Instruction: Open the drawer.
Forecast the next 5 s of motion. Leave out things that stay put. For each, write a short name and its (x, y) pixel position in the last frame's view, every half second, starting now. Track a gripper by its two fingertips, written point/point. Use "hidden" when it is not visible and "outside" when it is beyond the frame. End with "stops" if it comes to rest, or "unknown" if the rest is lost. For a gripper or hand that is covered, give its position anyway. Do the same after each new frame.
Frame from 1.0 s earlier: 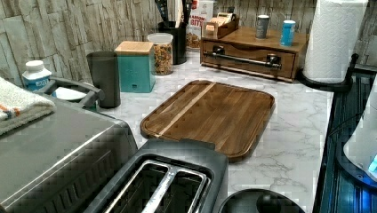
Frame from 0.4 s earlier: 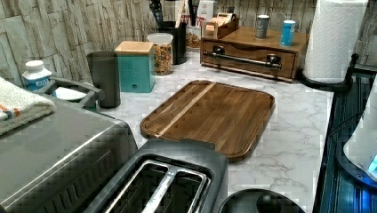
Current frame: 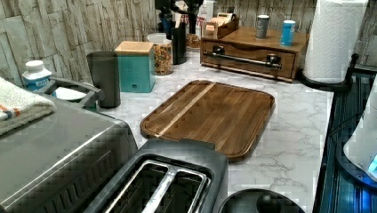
black robot gripper: (169, 39)/(193, 34) (188, 39)/(208, 33) (208, 39)/(223, 33) (218, 37)/(232, 31) (217, 38)/(230, 31) (220, 47)/(232, 39) (223, 55)/(234, 46) (225, 64)/(235, 53) (223, 70)/(233, 58) (220, 74)/(230, 61) (216, 76)/(227, 63)

